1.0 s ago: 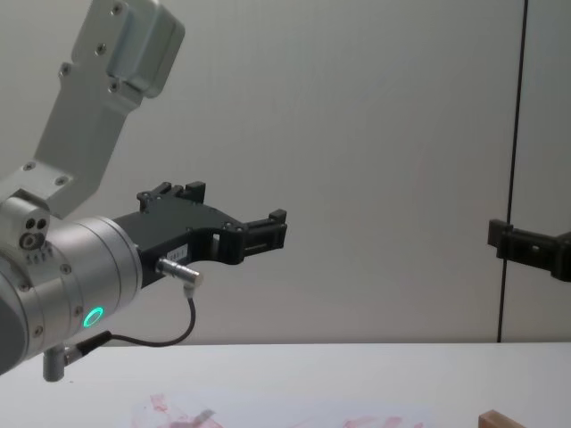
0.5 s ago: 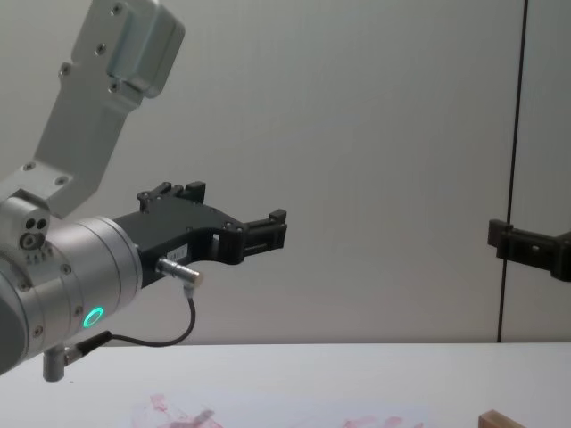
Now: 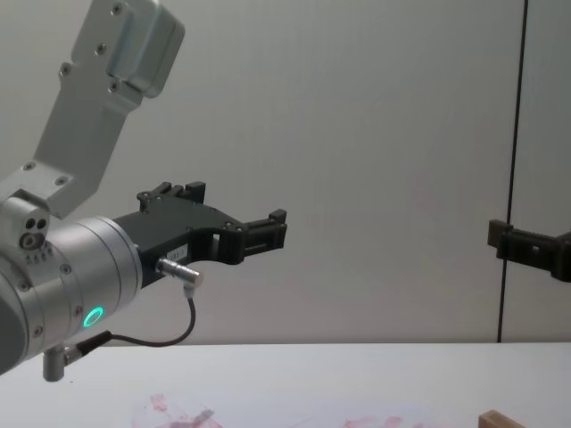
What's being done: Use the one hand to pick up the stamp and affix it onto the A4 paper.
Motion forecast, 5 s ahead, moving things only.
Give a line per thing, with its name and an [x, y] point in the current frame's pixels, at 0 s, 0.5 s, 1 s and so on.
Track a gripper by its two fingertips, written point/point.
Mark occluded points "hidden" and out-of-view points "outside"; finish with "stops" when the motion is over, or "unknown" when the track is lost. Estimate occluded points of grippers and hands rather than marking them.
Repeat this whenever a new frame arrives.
wooden block stamp: [506, 426] [506, 426] [506, 426] [506, 426] [506, 426] [506, 426] [503, 426] [479, 404] [430, 377] [382, 403] [334, 426]
right gripper: [494, 233]/[569, 214] [510, 265]/[569, 245] [512, 342]/[569, 319] [489, 405]/[562, 381] [466, 426]/[538, 409] [460, 426]/[522, 421] [477, 426]/[510, 426] [462, 402]/[489, 399] [415, 373]/[444, 367] [367, 401]/[396, 394] [319, 426]/[348, 421]

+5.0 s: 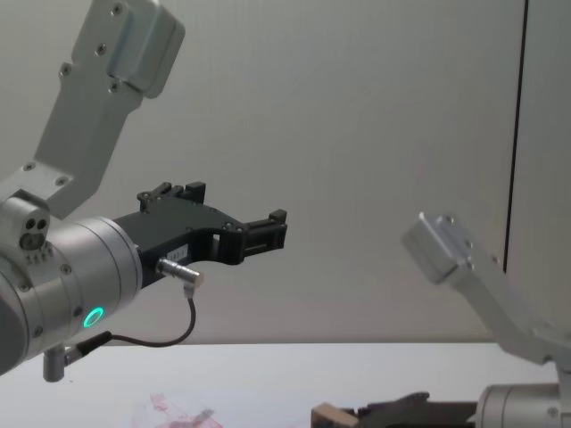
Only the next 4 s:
wooden block stamp: [334, 426] hidden hidden [362, 383] [435, 388] [498, 397] [509, 411] hidden [508, 426]
right gripper: [319, 426]/[348, 421] [316, 426]/[345, 426] [318, 418]/[347, 416] [347, 378]/[376, 370] [420, 383]/[449, 376] [482, 391]/[510, 384] [491, 411]/[519, 402] [481, 425]/[520, 409] [472, 426]/[526, 408]

